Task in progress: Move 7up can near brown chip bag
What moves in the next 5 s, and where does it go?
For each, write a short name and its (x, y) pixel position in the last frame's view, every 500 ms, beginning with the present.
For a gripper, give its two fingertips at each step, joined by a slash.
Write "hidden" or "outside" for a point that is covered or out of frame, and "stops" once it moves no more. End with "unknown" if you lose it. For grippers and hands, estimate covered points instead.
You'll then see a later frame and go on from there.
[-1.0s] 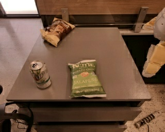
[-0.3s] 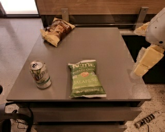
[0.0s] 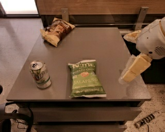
green jalapeno chip bag: (86, 80) (86, 80) (86, 80) (86, 80) (86, 80) (86, 80) (86, 80) (85, 80) (81, 79) (78, 79) (78, 79)
robot gripper: (121, 81)/(125, 37) (99, 84)/(104, 36) (83, 83)/(88, 31) (82, 83)/(88, 33) (74, 85)/(82, 40) (64, 87)/(73, 48) (54, 90)/(64, 54) (44, 92)/(55, 55) (34, 94)/(47, 56) (26, 92)/(38, 57) (22, 84)/(31, 61)

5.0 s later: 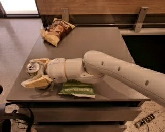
7up can: (38, 76) (37, 76) (43, 69) (53, 57) (63, 45) (70, 34) (76, 31) (78, 30) (73, 32) (71, 33) (70, 33)
robot gripper: (22, 84)/(31, 61) (22, 82)/(28, 63) (29, 72)/(35, 56) (41, 58)/(46, 45) (51, 44)/(56, 33) (60, 33)/(65, 24) (67, 29)/(71, 22) (69, 27)/(74, 21) (65, 30)/(70, 24) (63, 31)/(68, 24) (61, 31)/(66, 25)

